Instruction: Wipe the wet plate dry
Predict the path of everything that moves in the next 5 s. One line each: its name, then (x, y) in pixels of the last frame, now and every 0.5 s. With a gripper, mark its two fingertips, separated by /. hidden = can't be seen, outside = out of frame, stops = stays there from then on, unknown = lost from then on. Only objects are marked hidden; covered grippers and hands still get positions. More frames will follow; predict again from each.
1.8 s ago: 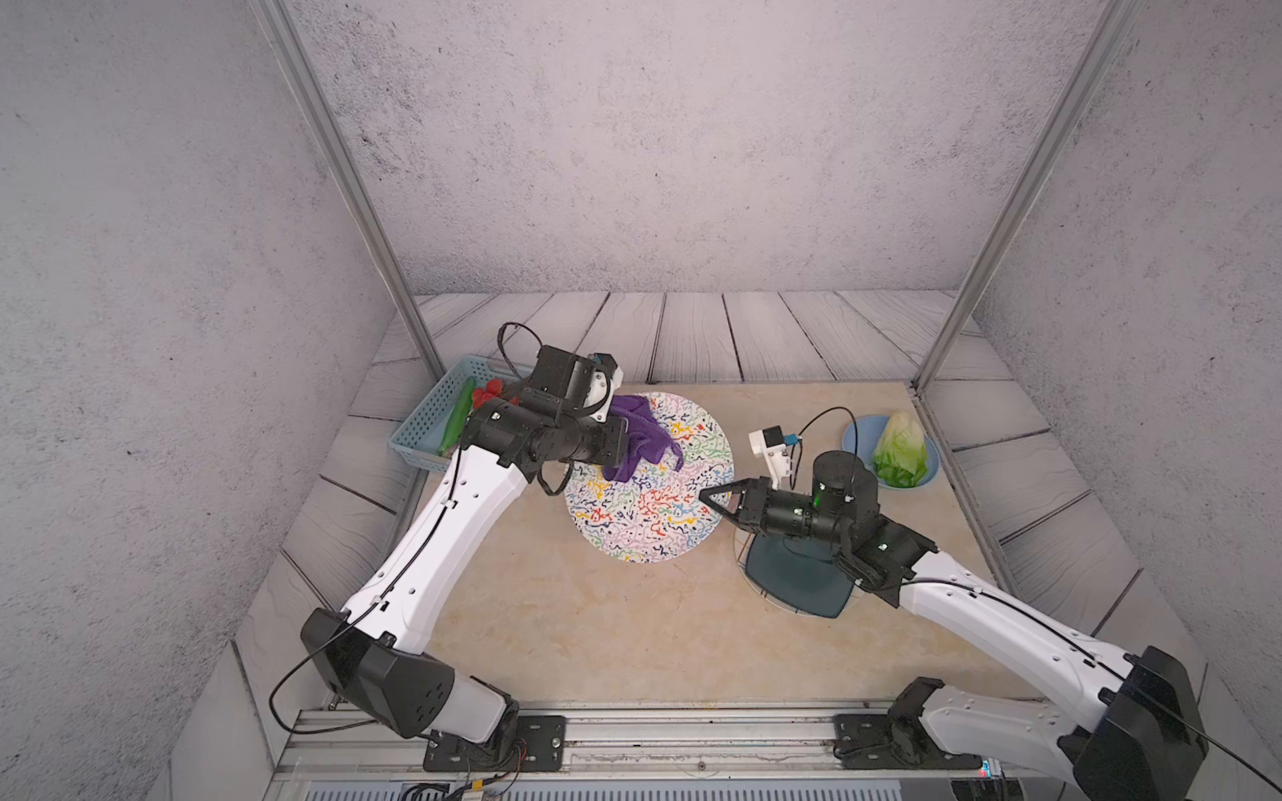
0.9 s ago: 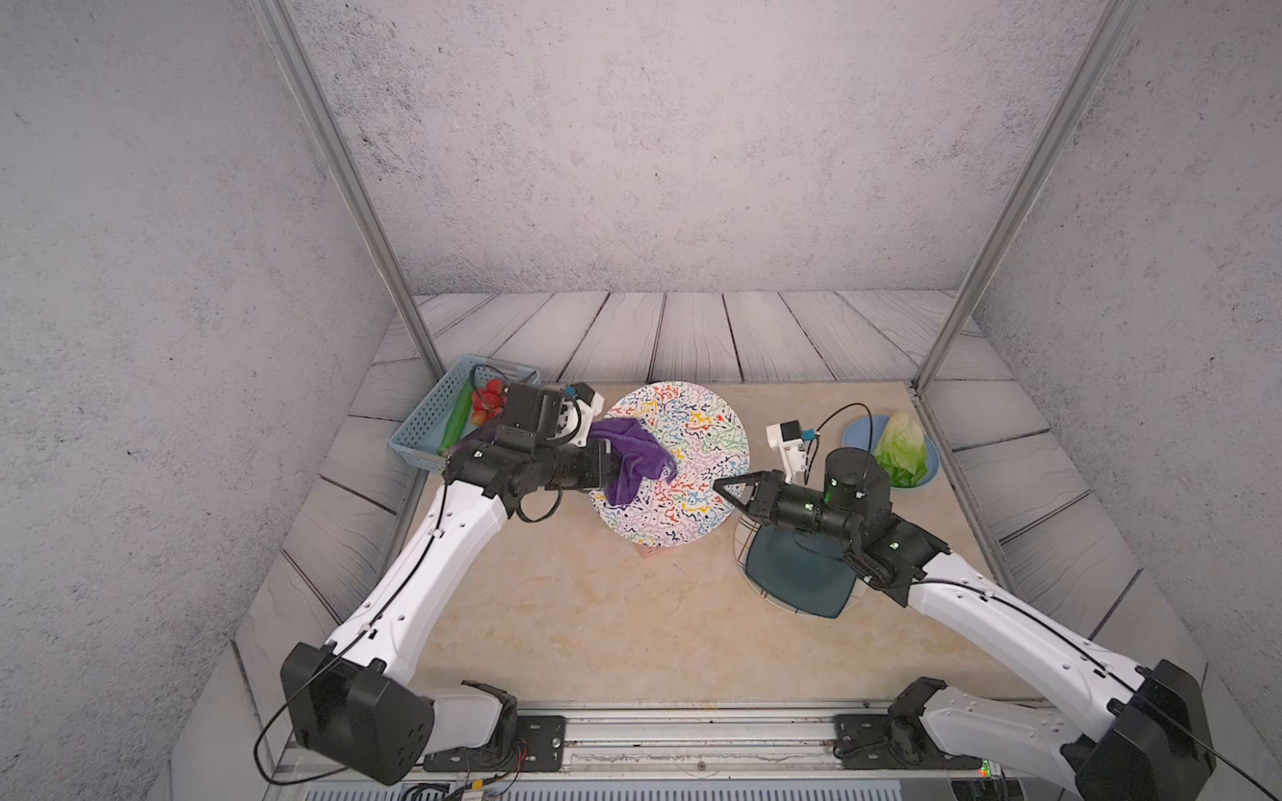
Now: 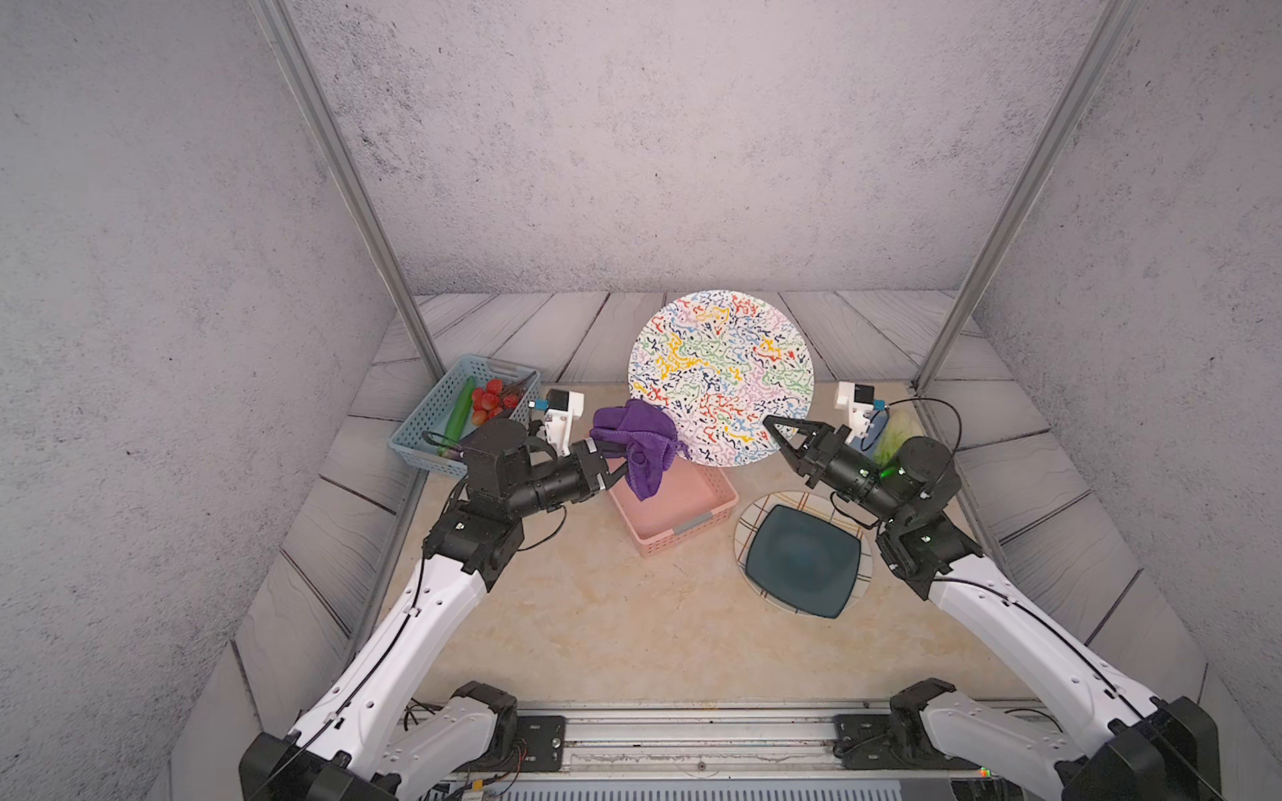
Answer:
multicoloured speckled round plate: (721, 378) (699, 354) (679, 337) (709, 318) (691, 333) (702, 326) (680, 389) (662, 424) (659, 430) (699, 374) (676, 341)
purple cloth: (637, 443) hidden hidden (649, 378) hidden (651, 421) (630, 401) (635, 397) (654, 408) (633, 407) hidden
robot's left gripper: (640, 452)/(641, 451) (647, 387)/(646, 385) (719, 406)/(719, 405) (664, 339)/(664, 337) (713, 377)/(712, 375) (662, 441)/(663, 441) (649, 422)/(652, 422) (702, 450)/(704, 451) (646, 416)/(648, 416) (606, 404)/(607, 403) (624, 366)/(624, 365)
robot's right gripper: (764, 420)/(764, 421) (754, 416)/(753, 416) (738, 383)/(737, 384) (764, 383)/(762, 383) (743, 388)/(741, 388) (760, 371)/(760, 372) (742, 410)/(742, 411) (705, 467)/(705, 468) (708, 458)/(709, 458) (770, 396)/(770, 397) (725, 403)/(724, 404)

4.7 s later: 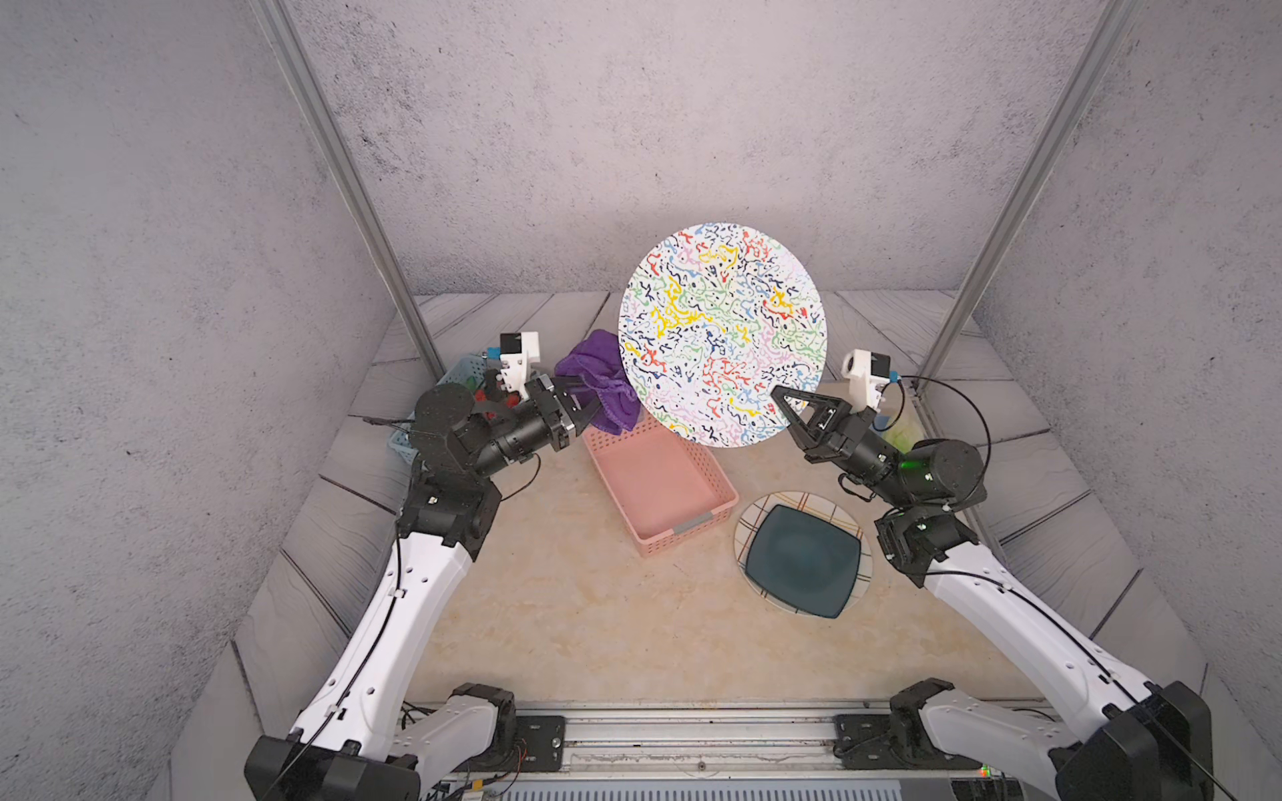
multicoloured speckled round plate: (721, 334) (637, 346) (657, 332) (677, 317) (692, 311) (706, 308) (706, 327) (699, 361) (691, 396) (679, 433) (684, 417)
purple cloth: (599, 378) hidden hidden (611, 372) (624, 396) (640, 427) (643, 435) (637, 429) (630, 424) (633, 418) (647, 443)
robot's left gripper: (614, 382)/(614, 380) (675, 390)/(675, 390) (660, 368)/(661, 368) (658, 360)/(658, 359) (645, 324)/(646, 323) (680, 405)/(680, 405) (648, 436)/(650, 436) (626, 415)/(628, 415) (641, 453)/(644, 454) (660, 419)/(663, 420) (614, 435)/(616, 435)
robot's right gripper: (775, 389)/(774, 390) (709, 394)/(707, 395) (757, 373)/(755, 373) (734, 378)/(732, 378) (738, 406)/(737, 407) (732, 375)/(730, 375) (737, 388)/(737, 390) (745, 420)/(745, 421) (742, 430)/(742, 430) (720, 478)/(721, 479) (730, 450)/(731, 451)

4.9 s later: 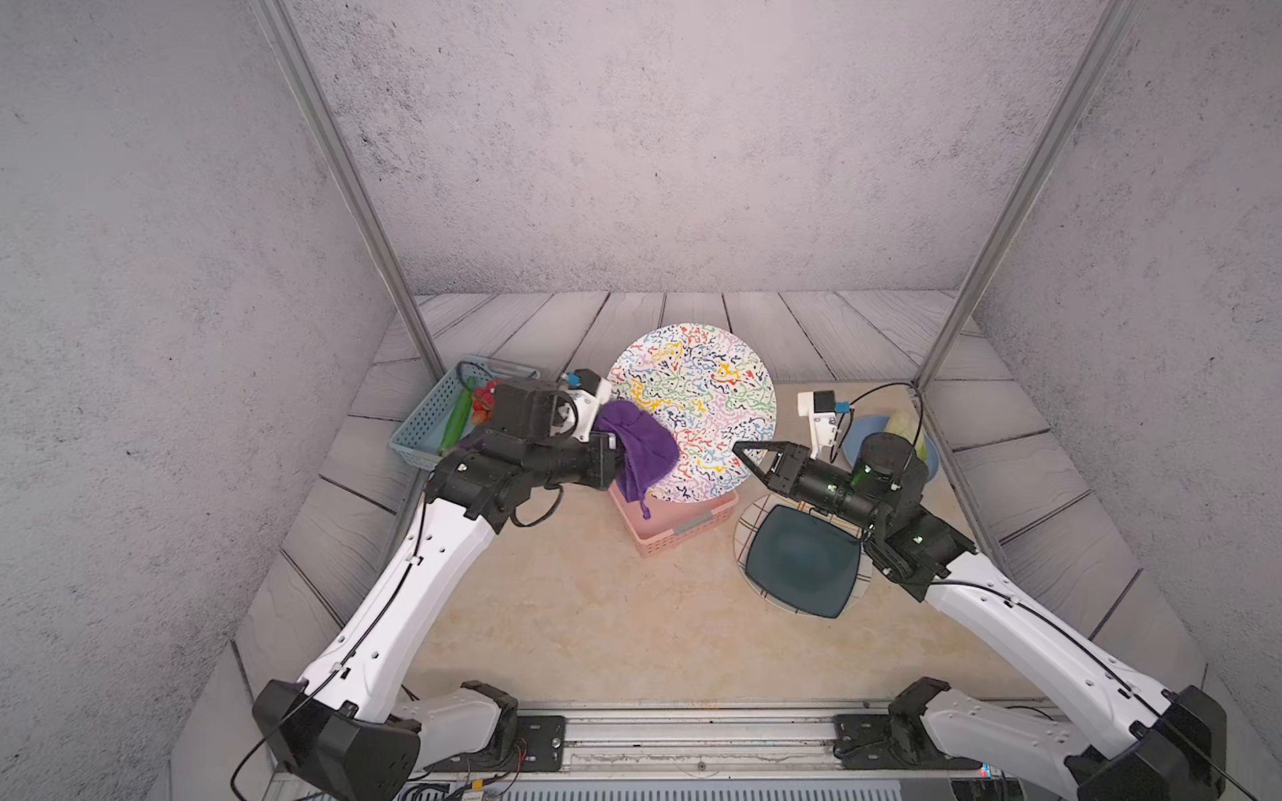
multicoloured speckled round plate: (689, 413) (665, 435) (681, 393) (673, 354) (714, 311) (777, 349) (841, 392) (821, 472) (805, 541) (805, 557) (803, 559)
purple cloth: (635, 449) (695, 419) (650, 397) hidden (613, 342) (605, 385) (597, 430) (601, 453) (604, 471) (594, 482) (587, 530)
robot's left gripper: (634, 454)/(637, 454) (692, 425)/(694, 426) (619, 405)/(620, 403) (645, 349)/(645, 347) (634, 327)/(632, 326) (681, 374)/(681, 372) (612, 418)/(613, 417) (617, 445)/(618, 444) (617, 460)/(618, 459) (608, 472)/(609, 471) (572, 533)/(592, 525)
robot's right gripper: (733, 447)/(734, 447) (716, 462)/(717, 462) (774, 406)/(774, 407) (723, 412)/(722, 413) (758, 375)/(756, 375) (754, 376)/(752, 377) (859, 439)/(860, 440) (849, 558)/(850, 560) (829, 579)/(833, 586) (839, 586)/(865, 624) (850, 516)/(886, 552)

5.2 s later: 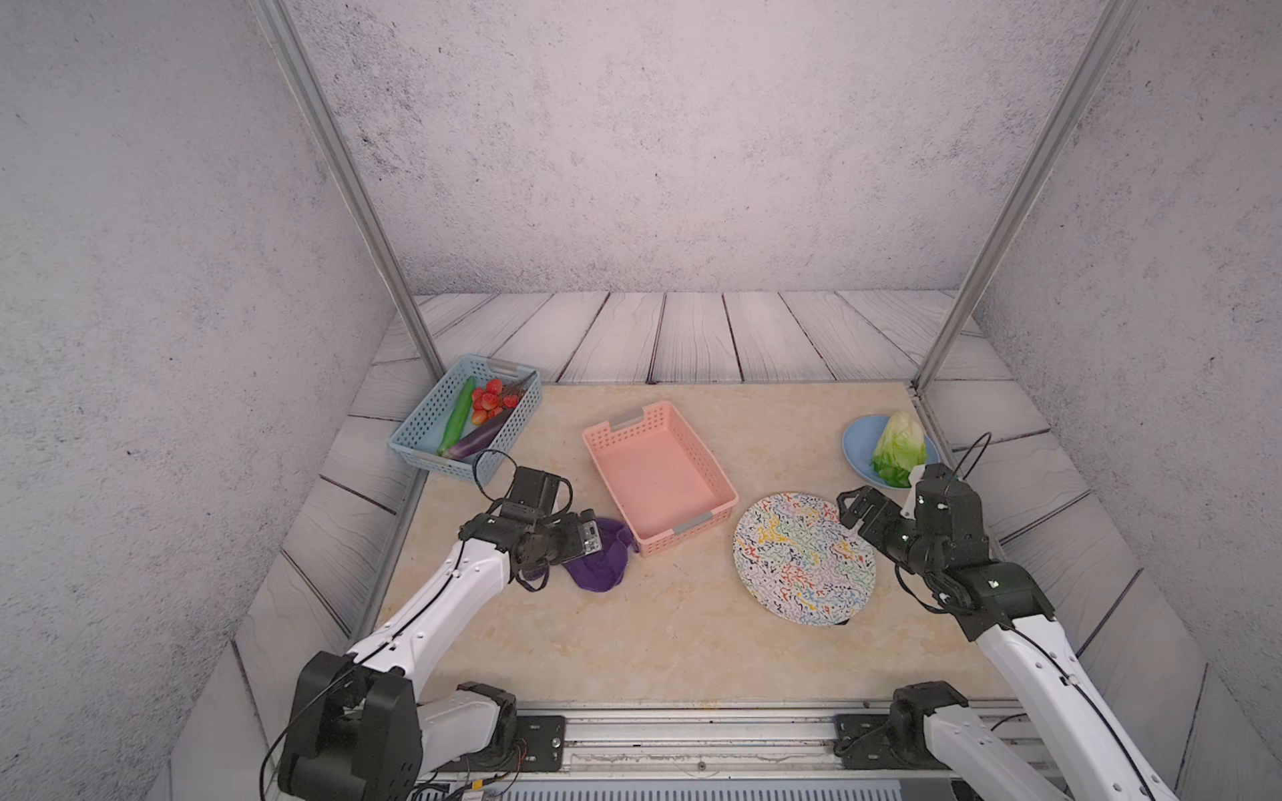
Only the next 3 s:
robot's left gripper: (553, 552)/(600, 535) (483, 491)/(540, 474) (467, 513)/(522, 500) (468, 506)/(522, 494) (472, 503)/(522, 495) (477, 488)/(527, 480) (483, 497)/(532, 491)
robot's right gripper: (842, 497)/(884, 528) (859, 501)/(914, 520) (862, 493)/(915, 504) (849, 489)/(901, 498) stops

